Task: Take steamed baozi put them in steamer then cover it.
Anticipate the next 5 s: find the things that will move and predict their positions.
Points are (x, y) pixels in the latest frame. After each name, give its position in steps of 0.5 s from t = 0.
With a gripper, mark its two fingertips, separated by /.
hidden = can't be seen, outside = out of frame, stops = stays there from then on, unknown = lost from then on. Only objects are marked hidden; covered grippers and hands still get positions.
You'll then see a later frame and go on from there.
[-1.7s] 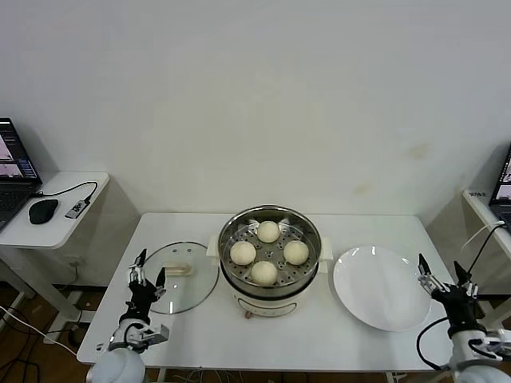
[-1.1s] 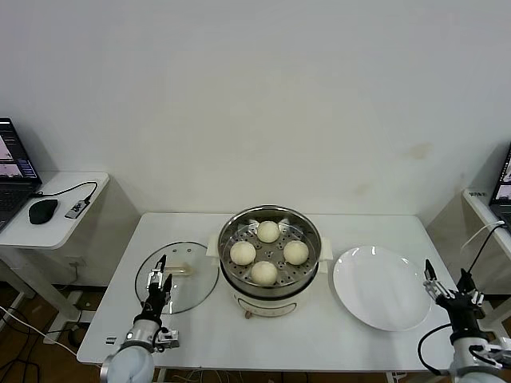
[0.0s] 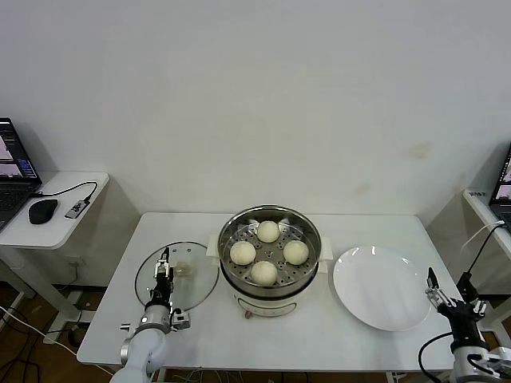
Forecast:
glass lid with cream handle: (176, 277) (176, 277) (176, 276) (170, 276) (153, 273) (139, 259) (173, 243) (220, 234) (245, 238) (270, 241) (271, 244)
robot's left gripper: (168, 247)/(173, 265) (164, 243)/(170, 261) (166, 250)/(169, 259) (163, 255)/(164, 257) (144, 248)/(145, 249) (122, 230)/(123, 232) (156, 214)/(158, 216) (212, 202)/(214, 204) (258, 202)/(259, 204) (268, 209)/(269, 211) (266, 214)/(266, 216)

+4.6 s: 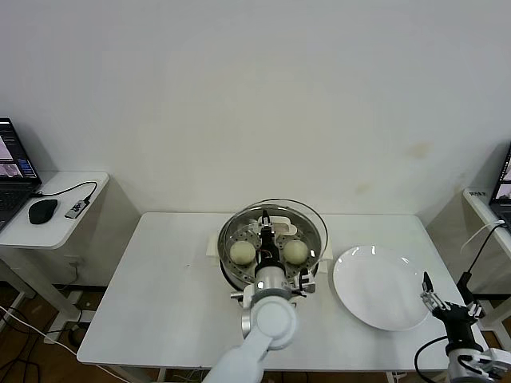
robot's left gripper: (267, 209)/(268, 211) (265, 214)/(265, 216) (263, 216)/(264, 218) (264, 218)/(265, 220) (268, 218)/(269, 226) (269, 211)/(274, 234) (253, 210)/(262, 234) (187, 212)/(210, 232) (152, 261)/(186, 271) (150, 296)/(185, 303) (153, 303)/(188, 309)
robot's right gripper: (460, 282)/(426, 272) (460, 280)/(426, 270) (458, 281)/(424, 270) (457, 281)/(424, 271) (457, 281)/(424, 271) (458, 281)/(424, 271) (456, 280)/(423, 270) (436, 281)/(403, 275) (413, 299)/(381, 295) (399, 310)/(367, 310) (398, 314)/(365, 315)

